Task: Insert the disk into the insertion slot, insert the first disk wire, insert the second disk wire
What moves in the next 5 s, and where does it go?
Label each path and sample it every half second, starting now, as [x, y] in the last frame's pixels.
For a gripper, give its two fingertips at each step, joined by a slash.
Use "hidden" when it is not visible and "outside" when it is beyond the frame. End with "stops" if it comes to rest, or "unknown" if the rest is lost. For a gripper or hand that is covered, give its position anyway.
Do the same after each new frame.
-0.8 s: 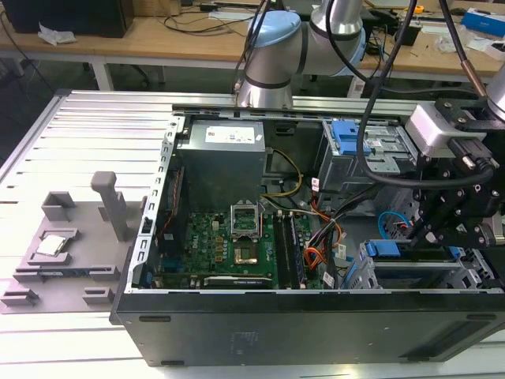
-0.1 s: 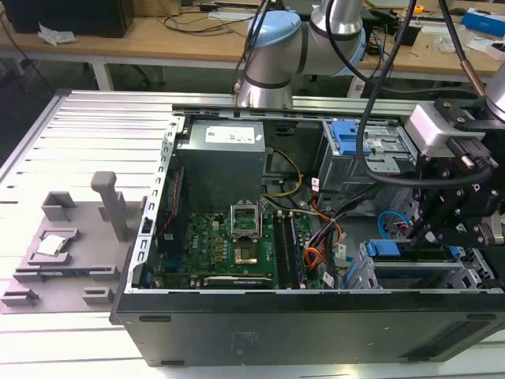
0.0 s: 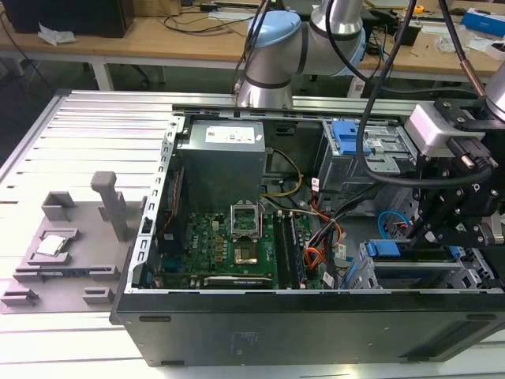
gripper: [413, 236]/[415, 241] [412, 236]/[415, 241] [412, 237]/[414, 242] [411, 236]/[414, 241] [411, 235]/[413, 240] [412, 239]/[414, 244] [410, 241]/[412, 246] [409, 240]/[413, 247] [416, 228]/[422, 238] [423, 220]/[428, 230] [427, 221]/[428, 221]

